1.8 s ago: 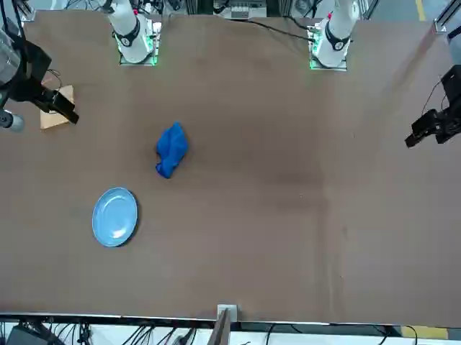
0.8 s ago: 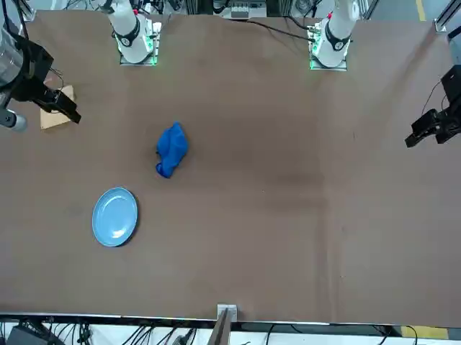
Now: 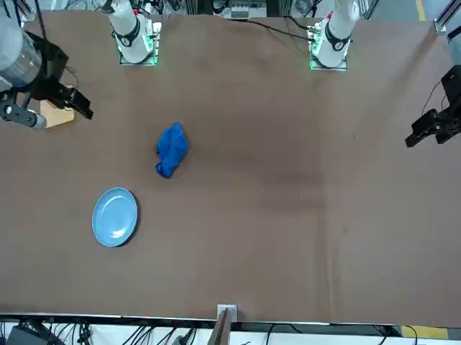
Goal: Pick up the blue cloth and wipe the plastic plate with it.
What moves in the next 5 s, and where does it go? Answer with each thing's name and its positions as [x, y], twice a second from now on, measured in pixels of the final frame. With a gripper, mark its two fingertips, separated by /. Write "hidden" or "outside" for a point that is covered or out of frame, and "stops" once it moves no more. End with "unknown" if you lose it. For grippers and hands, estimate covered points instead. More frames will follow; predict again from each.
left gripper: [91, 117]/[71, 103] [111, 140]/[91, 126] [135, 153]/[116, 140] [152, 158]/[134, 144] [161, 157]/[143, 144] [170, 156]/[152, 143] [176, 155]/[158, 143] [178, 155]/[161, 144] [181, 157]/[164, 146] [182, 161]/[165, 149] [181, 163]/[165, 151]

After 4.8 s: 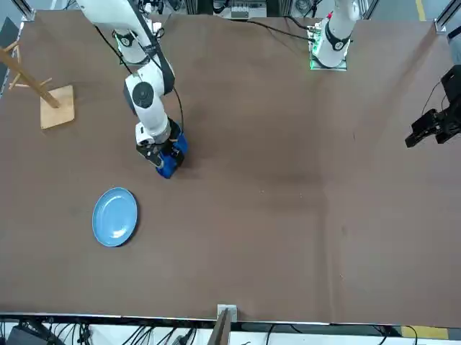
blue cloth: [172, 149] [172, 149] [171, 149] [173, 150] [172, 151] [161, 158] [146, 162] [127, 164] [113, 170] [102, 178] [97, 184]
left gripper: [181, 162]/[165, 151] [180, 164]/[165, 152] [180, 165]/[165, 153] [176, 162]/[170, 157] [176, 162]/[170, 157] [164, 167]/[158, 163] [150, 171]/[144, 166] [131, 172]/[126, 168] [118, 179]/[113, 174] [107, 188]/[103, 182] [102, 192]/[98, 186]

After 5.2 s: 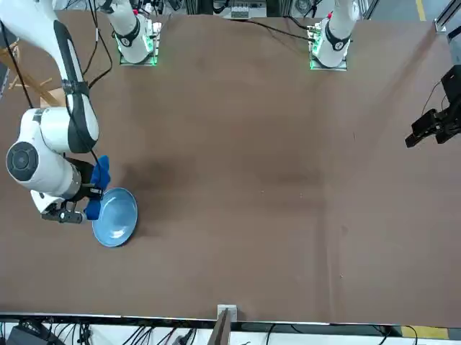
blue cloth: [98, 187] [104, 198] [105, 207] [107, 213] [110, 211] [109, 211] [112, 214] [115, 217] [113, 221] [110, 219] [113, 209]
left gripper: [103, 195]/[99, 189] [108, 206]/[104, 201] [110, 214]/[106, 208] [113, 219]/[109, 213] [117, 216]/[113, 211] [115, 217]/[112, 211] [118, 221]/[115, 215] [121, 224]/[117, 218] [120, 227]/[116, 221] [116, 225]/[112, 220] [120, 217]/[116, 212]

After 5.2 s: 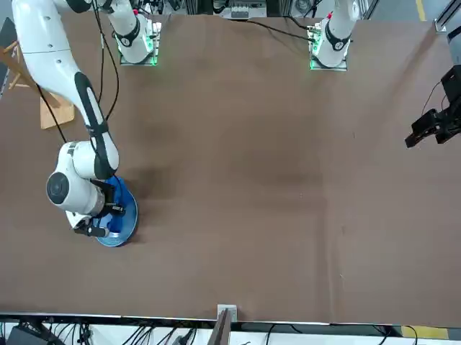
blue cloth: [117, 203] [121, 210] [116, 218] [110, 214] [116, 208] [122, 210] [118, 215] [113, 215] [120, 209] [123, 212] [118, 213]
left gripper: [125, 213]/[121, 208] [127, 219]/[124, 213] [122, 226]/[120, 220] [118, 221]/[115, 215] [125, 213]/[122, 208] [130, 217]/[128, 212] [125, 223]/[123, 218] [121, 222]/[118, 217] [127, 217]/[125, 212] [131, 220]/[129, 215] [126, 222]/[124, 217]

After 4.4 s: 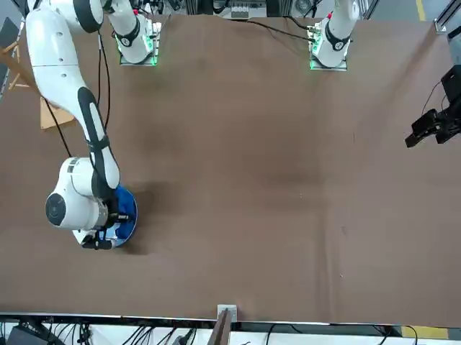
blue cloth: [124, 212] [120, 213] [115, 214] [115, 215] [118, 217] [112, 216] [112, 210] [123, 211] [122, 216] [113, 214] [109, 209]
left gripper: [132, 220]/[130, 215] [127, 222]/[125, 217] [123, 223]/[121, 218] [122, 226]/[120, 221] [125, 229]/[123, 224] [118, 229]/[116, 224] [120, 220]/[118, 215] [132, 219]/[130, 214] [129, 226]/[127, 221] [121, 223]/[119, 218] [118, 218]/[116, 213]

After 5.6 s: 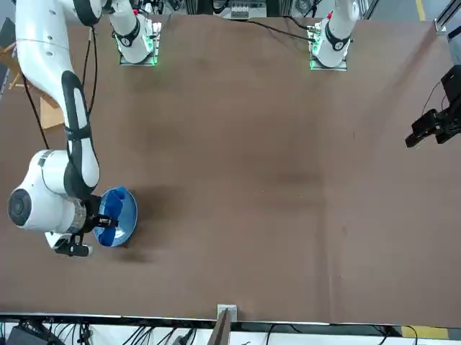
blue cloth: [112, 215] [112, 209] [113, 203] [125, 197] [147, 182] [162, 164] [172, 155] [177, 148] [178, 144] [177, 140] [178, 140]
left gripper: [118, 225]/[116, 219] [119, 219]/[117, 213] [121, 213]/[119, 208] [132, 208]/[130, 202] [154, 193]/[151, 188] [170, 176]/[167, 170] [181, 164]/[177, 159] [186, 157]/[182, 152] [186, 153]/[182, 148] [186, 149]/[182, 145] [187, 151]/[174, 143]

